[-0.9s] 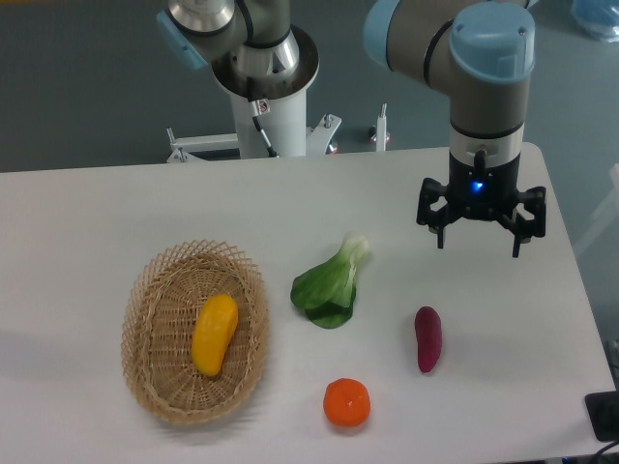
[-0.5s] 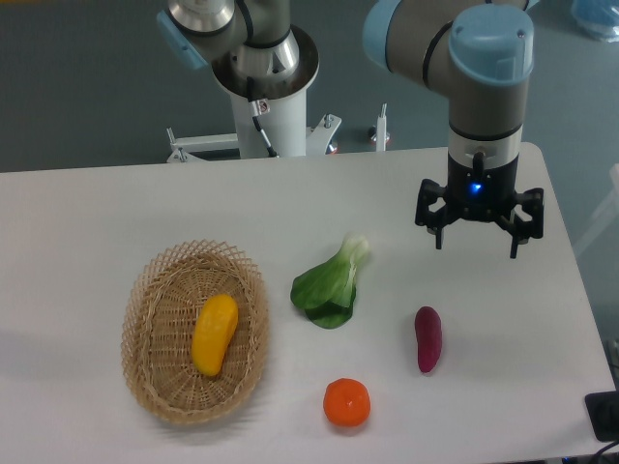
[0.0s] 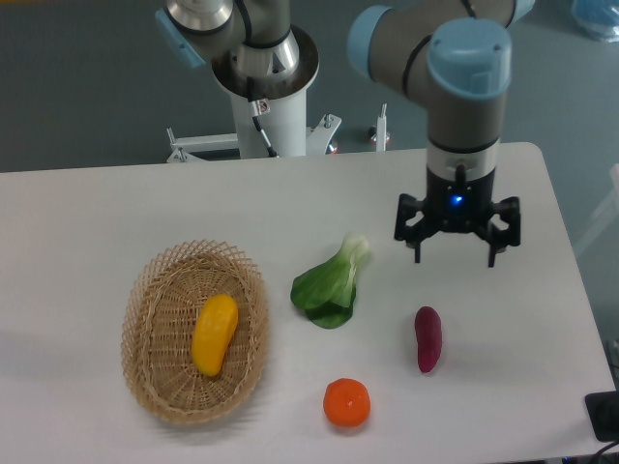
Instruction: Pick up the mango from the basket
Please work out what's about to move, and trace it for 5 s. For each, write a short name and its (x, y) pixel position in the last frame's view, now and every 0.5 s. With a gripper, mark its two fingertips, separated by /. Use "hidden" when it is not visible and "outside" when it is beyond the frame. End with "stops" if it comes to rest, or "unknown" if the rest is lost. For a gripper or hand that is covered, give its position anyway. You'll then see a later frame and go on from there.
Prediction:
yellow mango: (214, 334) (214, 334) (214, 334) (214, 334) (214, 334) (214, 334) (208, 334) (224, 335) (286, 335) (414, 286) (497, 253)
gripper: (491, 259)/(423, 253) (392, 295)/(330, 288) (294, 293)/(236, 287) (250, 319)/(198, 308) (233, 322)/(184, 309) (235, 321)/(186, 307) (229, 322)/(195, 312) (240, 320)/(209, 313) (292, 323)/(257, 317) (426, 275)/(389, 267) (527, 234)/(489, 225)

